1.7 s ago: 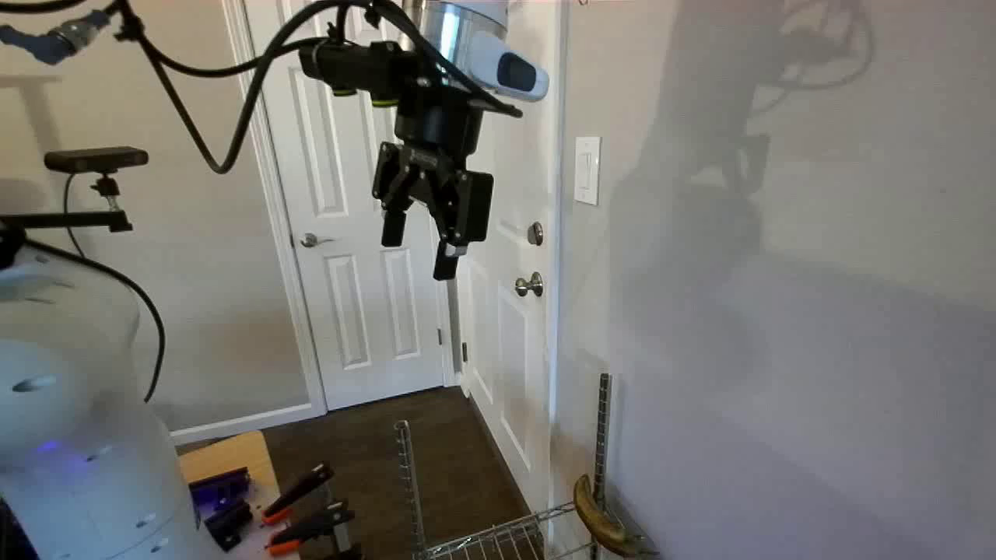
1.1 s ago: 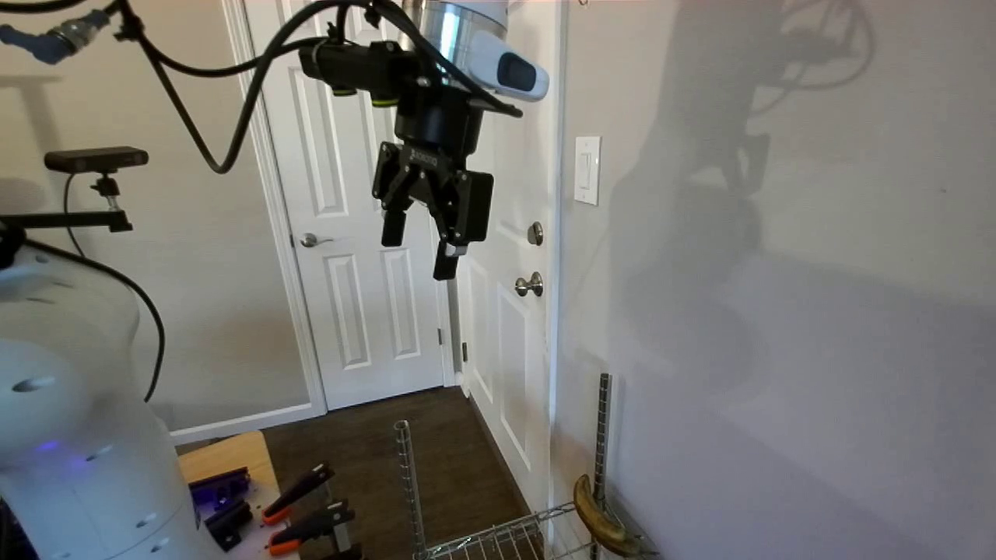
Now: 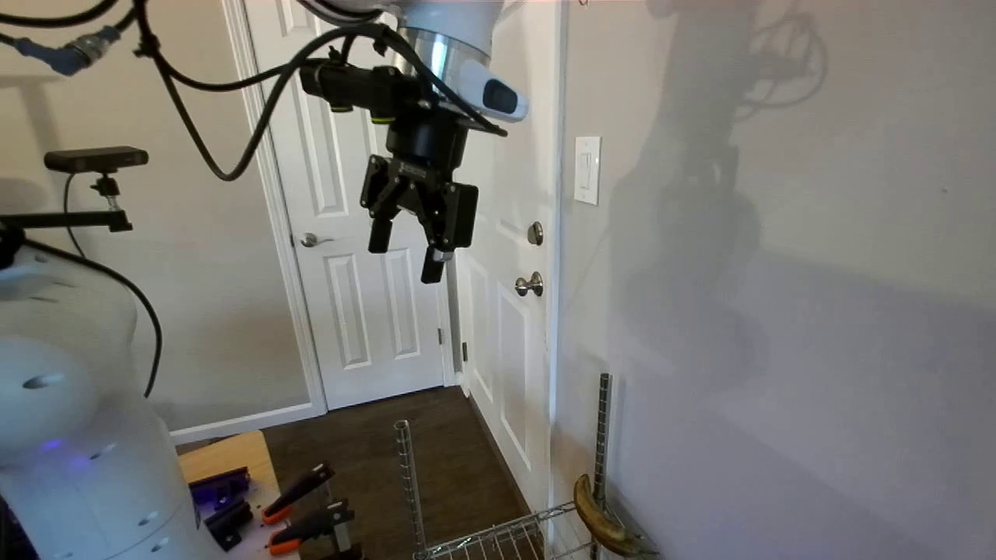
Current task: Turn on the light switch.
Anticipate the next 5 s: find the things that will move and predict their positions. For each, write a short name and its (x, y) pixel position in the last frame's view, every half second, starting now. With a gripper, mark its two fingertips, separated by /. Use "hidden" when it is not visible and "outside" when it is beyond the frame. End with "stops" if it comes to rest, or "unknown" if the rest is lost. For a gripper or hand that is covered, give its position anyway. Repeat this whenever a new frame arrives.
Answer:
gripper: (428, 282)/(381, 255) (439, 307)/(389, 286) (478, 312)/(429, 301) (500, 291)/(453, 288) (522, 259)/(477, 270) (523, 258)/(479, 269) (523, 246)/(480, 260) (522, 231)/(482, 248) (522, 213)/(486, 231) (548, 189)/(514, 208) (520, 208)/(489, 217)

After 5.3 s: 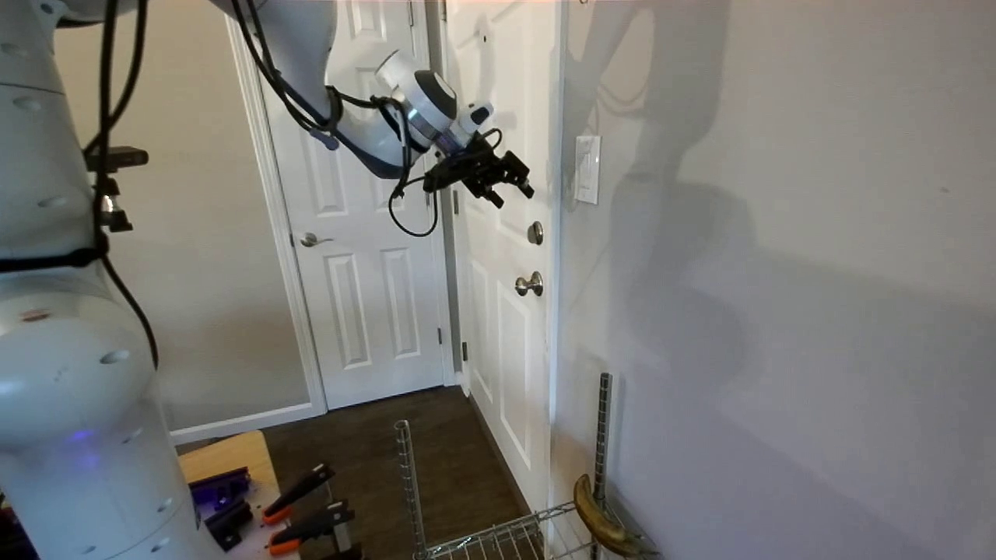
gripper: (532, 196)/(504, 206) (540, 188)/(514, 198) (538, 189)/(512, 198) (538, 189)/(512, 198) (543, 186)/(518, 197) (552, 182)/(529, 193) (557, 164)/(534, 179) (562, 162)/(535, 180) (570, 155)/(541, 176) (577, 159)/(548, 180) (583, 159)/(554, 180)

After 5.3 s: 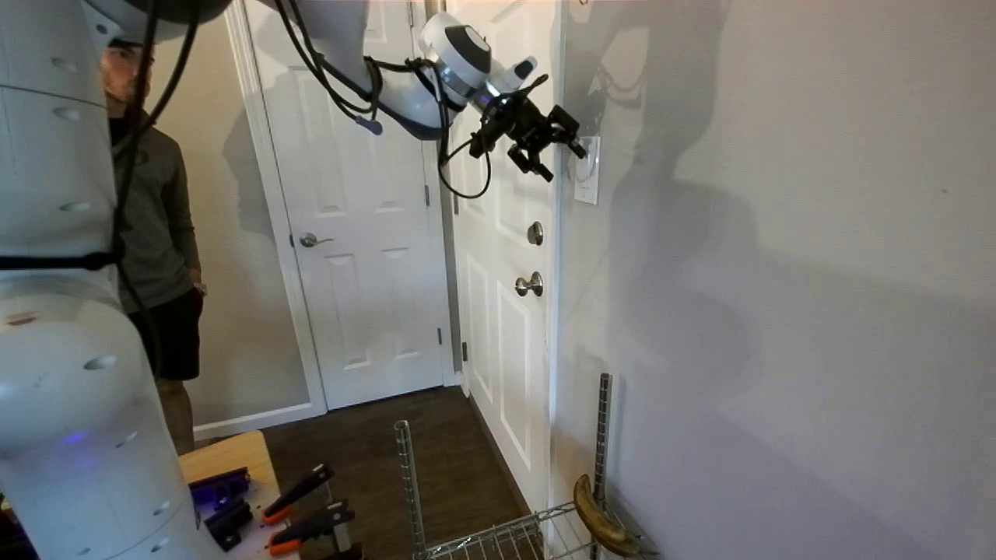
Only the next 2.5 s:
gripper: (584, 156)/(554, 178) (589, 158)/(558, 179) (584, 174)/(552, 189) (552, 192)/(524, 204) stops

